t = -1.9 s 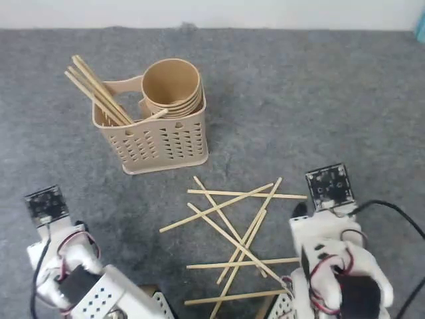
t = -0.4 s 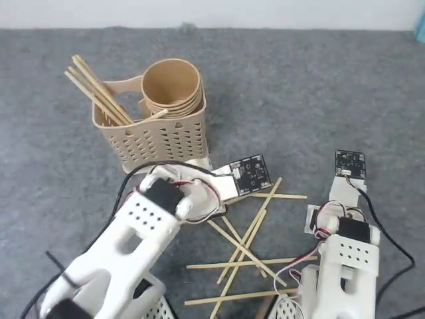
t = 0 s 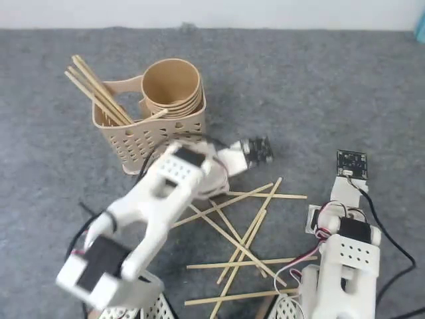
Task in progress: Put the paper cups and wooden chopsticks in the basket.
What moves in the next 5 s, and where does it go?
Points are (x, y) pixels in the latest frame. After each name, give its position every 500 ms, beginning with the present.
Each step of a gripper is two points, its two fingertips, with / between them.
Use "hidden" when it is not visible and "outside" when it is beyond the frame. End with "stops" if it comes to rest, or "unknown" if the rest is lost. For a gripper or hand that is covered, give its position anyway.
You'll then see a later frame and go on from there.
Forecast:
wooden chopstick: (216, 207) (216, 207) (214, 201) (212, 199) (212, 199) (212, 199) (213, 200) (212, 201) (197, 195) (165, 150) (75, 88)
wooden chopstick: (247, 194) (248, 190) (250, 180) stops
left gripper: (209, 207)/(203, 190) (214, 209)/(207, 191) (215, 204)/(212, 197) (206, 204)/(201, 192) (203, 211)/(197, 193) (210, 208)/(203, 190) (214, 206)/(209, 194) (213, 204)/(210, 198) (199, 199)/(195, 193) (160, 152)/(169, 152) (66, 85)/(74, 82)

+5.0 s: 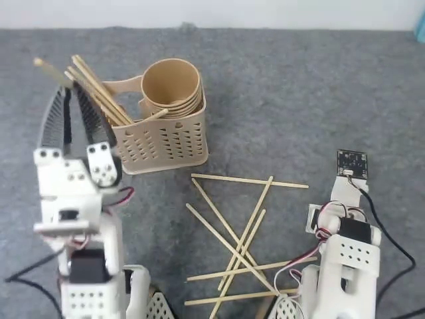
wooden chopstick: (75, 88) (79, 49) (100, 110) (100, 116) stops
left gripper: (66, 85)/(74, 82) (72, 40)/(80, 37) (86, 64)/(131, 54) (36, 86)/(80, 69) (28, 145)/(63, 127) (26, 193)/(52, 175) (42, 194)/(68, 177) (44, 194)/(71, 177) (51, 193)/(77, 177) (58, 191)/(84, 176) (62, 194)/(84, 179)
right gripper: (319, 211)/(342, 213) (319, 211)/(342, 213) (319, 211)/(342, 213) (319, 211)/(342, 213) (319, 211)/(342, 213) (319, 211)/(342, 213) (323, 202)/(347, 204) (277, 186)/(299, 186) (265, 185)/(286, 186) (264, 188)/(285, 190) (262, 190)/(277, 192)

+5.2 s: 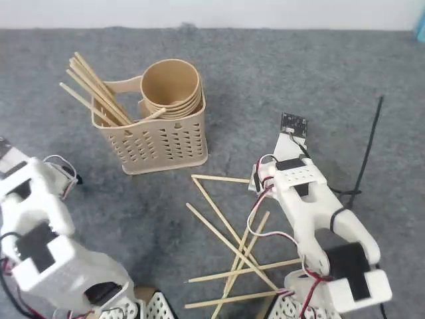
wooden chopstick: (244, 237) (246, 239) (254, 223) (267, 201) (300, 135) (295, 126) (267, 139) (236, 102) (178, 65) (128, 51) (106, 56)
left gripper: (62, 197)/(82, 181) (62, 197)/(82, 181) (62, 196)/(81, 179) (62, 193)/(84, 177) (63, 193)/(86, 177) (66, 192)/(90, 180) (68, 193)/(93, 183) (73, 191)/(99, 184) (84, 190)/(110, 187) (90, 189)/(115, 188) (90, 189)/(115, 188)
right gripper: (261, 190)/(272, 192) (262, 189)/(268, 191) (270, 177)/(276, 179) (290, 155)/(296, 158) (329, 94)/(338, 98) (319, 85)/(328, 89) (279, 94)/(288, 96) (256, 42)/(268, 45) (180, 8)/(192, 9) (119, 0)/(129, 0) (109, 14)/(122, 12)

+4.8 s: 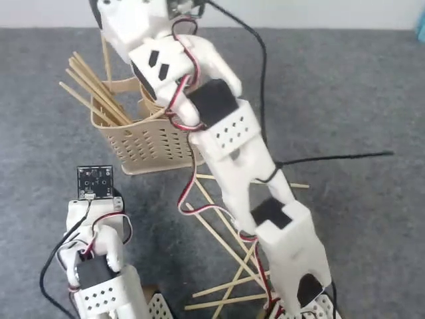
wooden chopstick: (106, 48) (106, 68) (106, 89) (106, 106) (106, 106) (106, 108) stops
right gripper: (94, 0)/(105, 0) (131, 36)/(147, 31) (167, 71)/(189, 62) (198, 109)/(224, 96) (211, 157)/(232, 146) (235, 178)/(253, 170) (247, 179)/(265, 172) (248, 182)/(264, 175) (250, 185)/(263, 177) stops

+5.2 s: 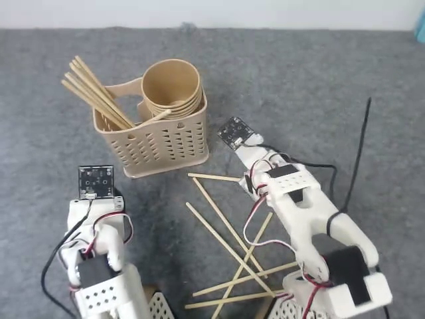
right gripper: (252, 187)/(264, 178) (248, 186)/(257, 179) (254, 180)/(265, 174) (257, 166)/(274, 160) (254, 156)/(276, 149) (253, 154)/(275, 146) (252, 153)/(275, 145) (250, 159)/(272, 150) (247, 172)/(266, 159) (243, 178)/(261, 165) (239, 183)/(255, 170)

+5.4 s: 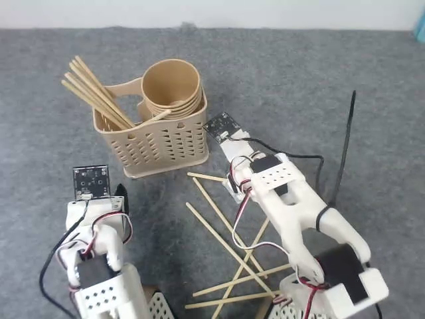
wooden chopstick: (246, 183) (246, 183) (244, 208) (240, 209) (209, 137) (183, 66) (157, 69) (151, 89) (150, 109) (149, 124) (149, 124)
wooden chopstick: (230, 227) (230, 227) (230, 227) (223, 235) stops
wooden chopstick: (230, 250) (230, 250) (230, 250) (219, 259) stops
wooden chopstick: (241, 267) (241, 267) (241, 267) (244, 270) (247, 274) stops
right gripper: (235, 187)/(251, 174) (233, 187)/(243, 177) (234, 203)/(239, 199) (232, 207)/(237, 201) (202, 137)/(211, 135) (171, 68)/(184, 69) (149, 66)/(160, 66) (192, 104)/(207, 104) (250, 147)/(272, 149) (297, 182)/(324, 185) (298, 186)/(325, 188)

